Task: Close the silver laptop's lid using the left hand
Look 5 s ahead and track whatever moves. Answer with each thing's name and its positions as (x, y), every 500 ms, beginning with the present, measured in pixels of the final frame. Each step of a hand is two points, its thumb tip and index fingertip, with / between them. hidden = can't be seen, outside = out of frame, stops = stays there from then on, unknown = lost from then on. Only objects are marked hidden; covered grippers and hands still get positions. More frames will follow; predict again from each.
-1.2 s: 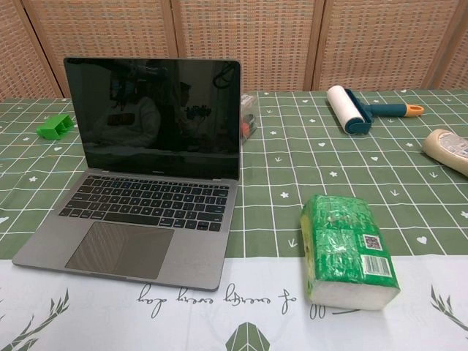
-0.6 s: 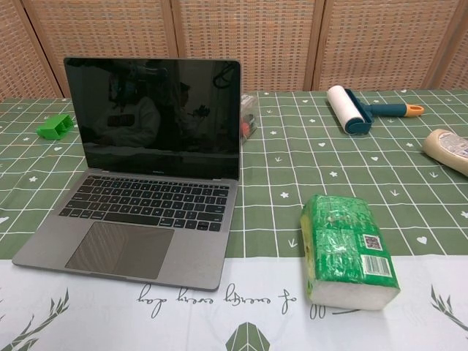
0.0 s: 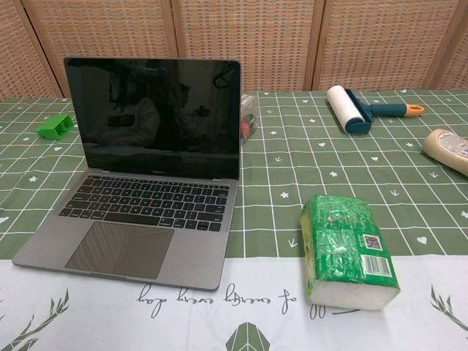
silver laptop: (143, 174) (143, 174) (143, 174) (143, 174) (142, 174) (140, 177) (137, 184) (133, 195) (130, 209) (129, 222) (129, 228)
left robot hand: outside outside (61, 14)/(110, 0) (108, 48)/(151, 36) (133, 71)/(167, 63) (125, 65)/(156, 67) (118, 74)/(148, 80) (82, 103)/(120, 114) (53, 133)/(101, 147) (45, 166)/(101, 178) (45, 204)/(105, 213)

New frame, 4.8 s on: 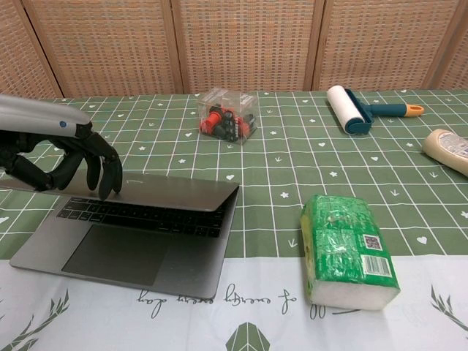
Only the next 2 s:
left robot hand: (43, 189)/(102, 199) (49, 228)/(109, 233) (56, 257)/(111, 260) (54, 254)/(115, 254) (36, 210)/(91, 146)

